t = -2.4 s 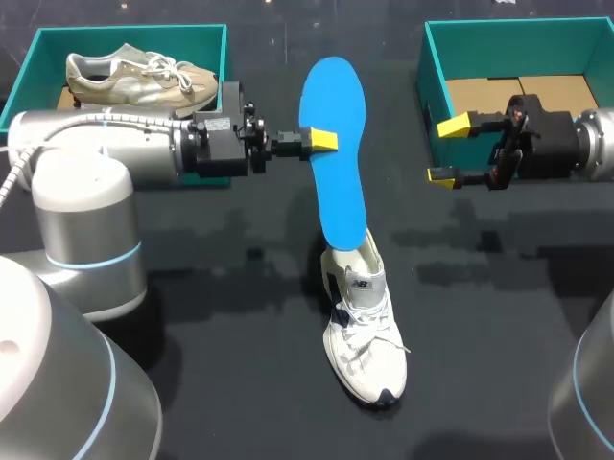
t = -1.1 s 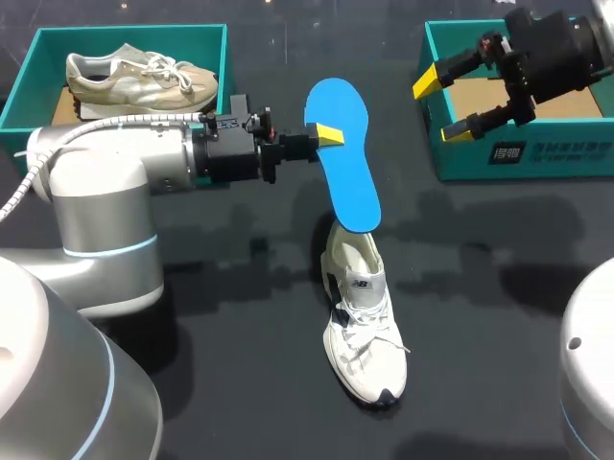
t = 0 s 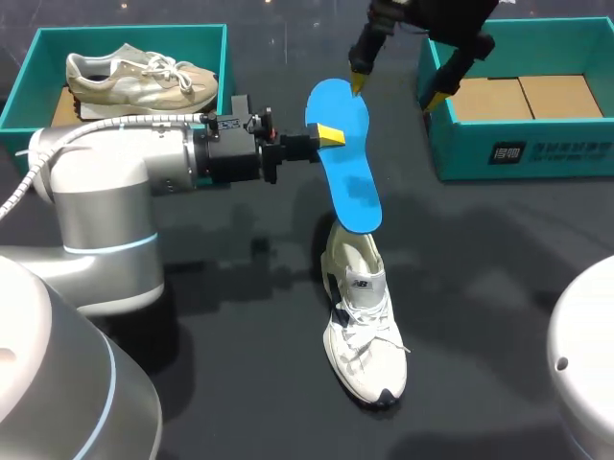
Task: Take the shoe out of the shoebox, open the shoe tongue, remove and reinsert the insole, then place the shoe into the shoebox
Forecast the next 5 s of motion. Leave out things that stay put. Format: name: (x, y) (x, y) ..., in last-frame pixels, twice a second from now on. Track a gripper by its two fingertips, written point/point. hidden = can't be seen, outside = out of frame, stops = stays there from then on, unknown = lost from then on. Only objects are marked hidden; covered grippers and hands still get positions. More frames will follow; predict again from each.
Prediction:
robot's right gripper: (350, 95)/(412, 108) (318, 102)/(387, 104) (293, 41)/(359, 38) (263, 7)/(329, 6) (303, 103)/(372, 101) (329, 152)/(400, 157) (337, 144)/(406, 153) (343, 146)/(412, 156) (343, 141)/(410, 156) (366, 142)/(428, 165) (382, 139)/(434, 170)

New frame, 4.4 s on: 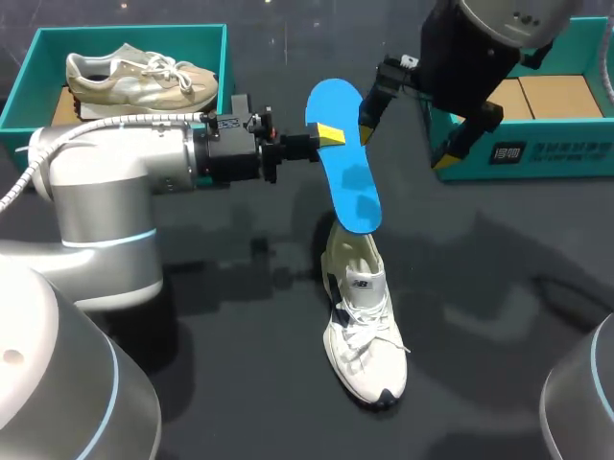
blue and black insole: (344, 154) (345, 152) (344, 149) (336, 140) (332, 134) (326, 121) (321, 105) (317, 90) (318, 89) (319, 87) (315, 99)
robot's left gripper: (343, 140)/(343, 138) (343, 140)/(343, 138) (343, 136)/(344, 134) (335, 131)/(335, 129) (330, 125)/(330, 122) (325, 114)/(325, 112) (324, 99)/(324, 99) (317, 97)/(317, 98) (322, 101)/(322, 102) (319, 108)/(319, 111) (314, 114)/(313, 118)
robot's right gripper: (363, 142)/(426, 164) (380, 138)/(434, 168) (389, 141)/(432, 177) (402, 143)/(434, 184) (407, 145)/(430, 188) (411, 144)/(423, 188) (411, 151)/(418, 194) stops

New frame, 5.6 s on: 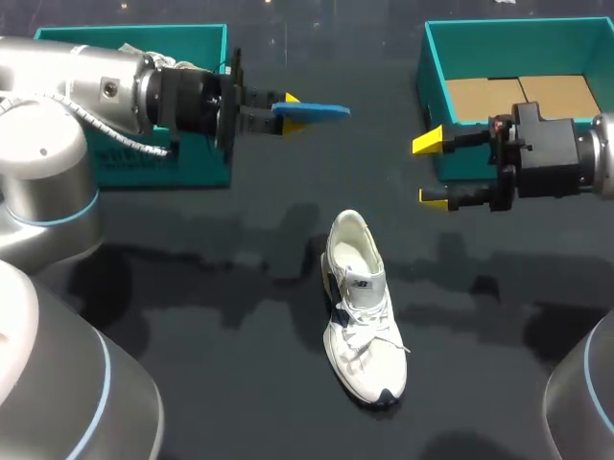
blue and black insole: (312, 112) (314, 137) (313, 147) (325, 152) (337, 157) (348, 160) (356, 159) (361, 158) (362, 158) (363, 160) (368, 160)
robot's left gripper: (313, 119)/(312, 123) (312, 133)/(312, 137) (313, 139)/(312, 142) (318, 149)/(318, 152) (331, 155)/(331, 158) (348, 151)/(347, 154) (356, 151)/(355, 154) (360, 150)/(360, 153) (359, 149)/(359, 151) (361, 150)/(361, 153) (359, 144)/(351, 167)
robot's right gripper: (412, 150)/(418, 193) (411, 150)/(418, 193) (411, 150)/(418, 193) (412, 150)/(418, 193) (405, 154)/(411, 195) (388, 153)/(394, 193) (369, 151)/(378, 190) (360, 161)/(363, 180) (359, 164)/(361, 176) (357, 170)/(358, 172) (360, 169)/(361, 171)

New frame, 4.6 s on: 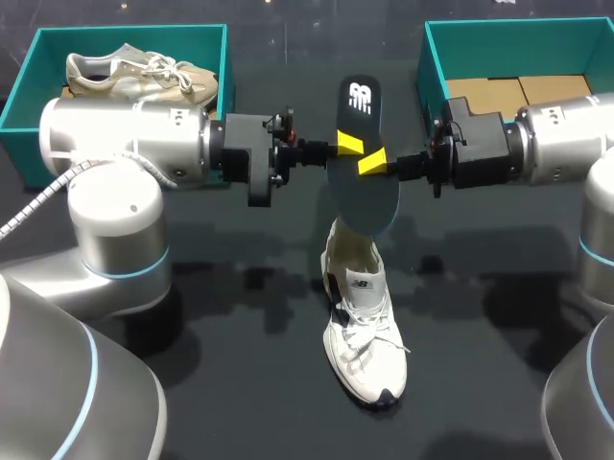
blue and black insole: (364, 160) (369, 160) (374, 161) (378, 156) (377, 151) (374, 150) (370, 148) (362, 154) (361, 158) (356, 168) (357, 169)
robot's left gripper: (361, 151)/(361, 153) (355, 143)/(344, 173) (345, 133)/(327, 177) (329, 142)/(311, 197) (318, 143)/(298, 203) (315, 175)/(299, 228) (316, 183)/(306, 234) (307, 208)/(304, 260) (300, 222)/(299, 273) (313, 230)/(313, 277) (312, 233)/(315, 278)
robot's right gripper: (358, 170)/(358, 172) (363, 169)/(363, 171) (369, 169)/(369, 171) (373, 166)/(374, 168) (374, 162)/(374, 163) (372, 167)/(372, 168) (368, 166)/(368, 167) (358, 176)/(358, 176) (358, 180)/(358, 180) (352, 192)/(352, 192) (353, 192)/(353, 192)

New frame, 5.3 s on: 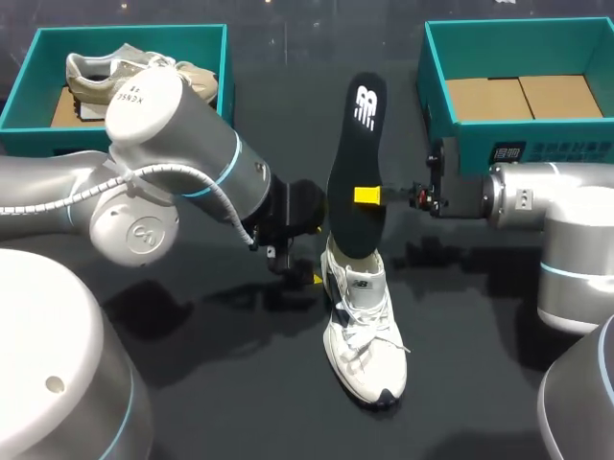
blue and black insole: (358, 170) (354, 167) (357, 166) (355, 164) (352, 165) (350, 166) (348, 170) (348, 177) (347, 183) (347, 189) (348, 197)
robot's right gripper: (354, 195)/(353, 195) (351, 192)/(350, 192) (353, 193)/(352, 192) (352, 192)/(351, 191) (348, 192)/(348, 191) (347, 194)/(347, 193) (345, 198)/(345, 197) (345, 205)/(345, 204) (342, 210)/(342, 209) (343, 216)/(343, 215) (344, 226)/(344, 225)

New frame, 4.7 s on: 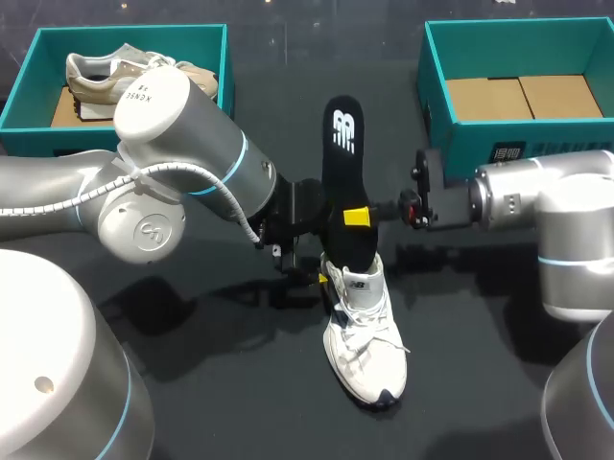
blue and black insole: (347, 192) (349, 201) (351, 203) (351, 212) (351, 220) (351, 225) stops
robot's right gripper: (343, 219)/(343, 218) (345, 229)/(344, 228) (347, 228)/(346, 227) (346, 237)/(346, 236) (348, 249)/(348, 249) (350, 258)/(349, 257) (351, 261)/(351, 261) (350, 256)/(349, 255) (349, 250)/(347, 248) (347, 245)/(345, 242) (345, 233)/(343, 230)

